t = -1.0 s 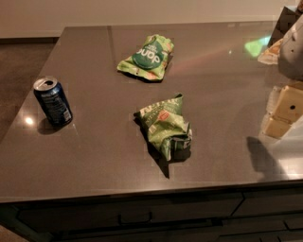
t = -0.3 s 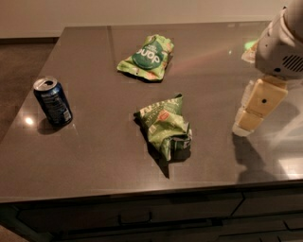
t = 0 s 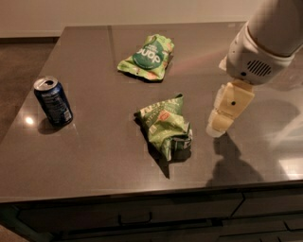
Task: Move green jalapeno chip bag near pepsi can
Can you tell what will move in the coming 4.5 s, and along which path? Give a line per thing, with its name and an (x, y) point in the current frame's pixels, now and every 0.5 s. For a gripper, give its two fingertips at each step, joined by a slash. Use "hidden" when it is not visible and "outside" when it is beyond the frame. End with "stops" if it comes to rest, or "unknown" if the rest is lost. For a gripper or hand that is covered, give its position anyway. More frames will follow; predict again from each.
green jalapeno chip bag: (164, 125) (164, 125) (164, 125) (163, 124) (161, 123) (150, 118) (125, 112) (106, 113) (94, 117) (99, 124)
robot gripper: (213, 134)/(221, 66) (186, 143)/(196, 82) (169, 151)/(180, 97) (165, 147)/(174, 103) (160, 143)/(168, 109) (153, 133)/(156, 121) (132, 121)/(134, 115) (112, 121)/(114, 115) (100, 124)/(102, 118) (97, 136)/(103, 108)

